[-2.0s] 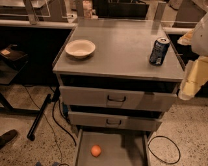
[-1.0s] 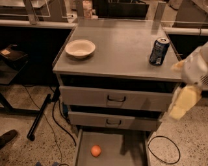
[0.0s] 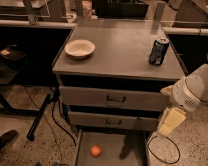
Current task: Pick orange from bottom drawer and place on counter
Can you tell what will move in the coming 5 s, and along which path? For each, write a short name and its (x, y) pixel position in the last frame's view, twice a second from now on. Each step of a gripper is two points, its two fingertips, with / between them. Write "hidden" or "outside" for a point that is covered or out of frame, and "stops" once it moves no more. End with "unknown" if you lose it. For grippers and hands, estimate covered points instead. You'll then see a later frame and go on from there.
gripper with yellow fingers: (158, 136)/(161, 91) (146, 144)/(151, 104) (140, 149)/(145, 111) (138, 156)/(144, 121) (136, 164)/(142, 131) (129, 165)/(137, 138) (124, 165)/(132, 142) (123, 165)/(131, 144) (119, 165)/(128, 145) (115, 165)/(126, 145) (113, 165)/(124, 147)

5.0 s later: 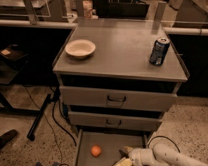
gripper with yellow fingers: (113, 165)/(124, 147) (107, 165)/(119, 147) (104, 165)/(117, 148) (102, 165)/(117, 148) (101, 164)/(118, 148) (98, 163)/(117, 148) (94, 162)/(112, 148) (89, 159)/(109, 145) (87, 158)/(107, 145) (86, 157)/(105, 145) (86, 155)/(104, 145)

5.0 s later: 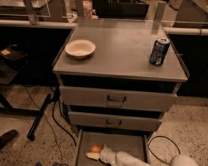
orange: (96, 151) (95, 151) (95, 151) (95, 151) (96, 151) (99, 150) (102, 148) (105, 145) (110, 142) (114, 139) (119, 137)
gripper with yellow fingers: (86, 155)/(104, 145) (89, 152)/(100, 146) (89, 151)/(99, 146) (89, 151)/(99, 146) (91, 151)/(100, 146) (94, 151)/(103, 145) (97, 149)/(106, 143) (100, 145)/(110, 140) (104, 142)/(114, 136) (108, 139)/(119, 133) (113, 137)/(124, 131)

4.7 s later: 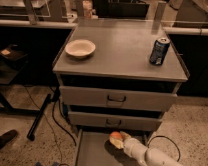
orange: (116, 138) (120, 136) (123, 135) (126, 132) (129, 127) (130, 121) (132, 109) (133, 97) (134, 92) (139, 83) (141, 73)
gripper with yellow fingers: (110, 138)/(121, 132) (114, 137)/(125, 130) (117, 135)/(128, 128) (119, 132)/(131, 125) (121, 128)/(134, 120) (123, 122)/(136, 113) (124, 111)/(138, 101) (124, 99)/(139, 88) (125, 94)/(140, 82) (129, 85)/(145, 73) (131, 76)/(148, 63)

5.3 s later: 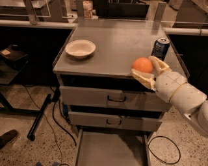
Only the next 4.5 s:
orange: (142, 67) (135, 56) (124, 49) (117, 49) (116, 50) stops
gripper with yellow fingers: (132, 70)/(149, 57) (124, 59)/(141, 45) (115, 52)/(130, 38) (109, 52)/(123, 38) (107, 53)/(120, 39) (107, 55)/(119, 41) (108, 55)/(119, 41) (108, 55)/(119, 41) (108, 55)/(119, 41) (106, 64)/(128, 38)

